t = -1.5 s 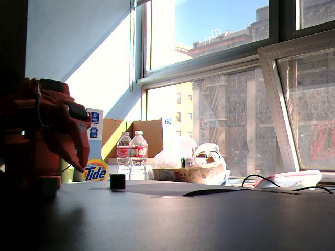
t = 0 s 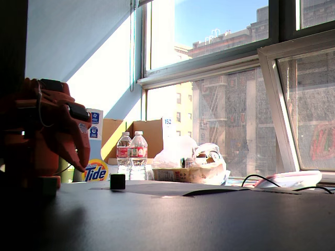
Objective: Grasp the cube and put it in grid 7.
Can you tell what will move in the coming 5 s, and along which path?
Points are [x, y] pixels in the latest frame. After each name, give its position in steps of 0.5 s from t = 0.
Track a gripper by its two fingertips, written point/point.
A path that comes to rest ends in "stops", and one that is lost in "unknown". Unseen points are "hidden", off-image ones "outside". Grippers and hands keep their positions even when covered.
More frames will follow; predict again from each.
green cube: [44, 187] [44, 187] [44, 187] [44, 187] [47, 183] [59, 166] [154, 107] [164, 159] [174, 174] [172, 179] [172, 179]
orange robot gripper: [83, 172]/[85, 167] [67, 152]/[70, 149] [50, 133]/[56, 131] [34, 162]/[59, 155] [31, 182]/[64, 177] [48, 168]/[72, 167] [151, 111]/[163, 105] [162, 163]/[169, 161] [173, 177]/[180, 173] [177, 167]/[185, 166] [146, 83]/[149, 78]

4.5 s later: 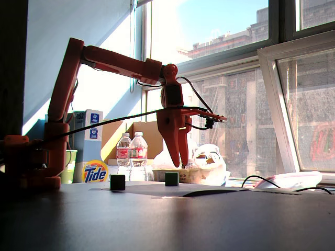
orange robot gripper: [177, 167]/[185, 166] [146, 83]/[149, 78] [104, 140]/[116, 129] [92, 169]/[99, 161] [95, 164]/[98, 158] [85, 174]/[88, 169] stops

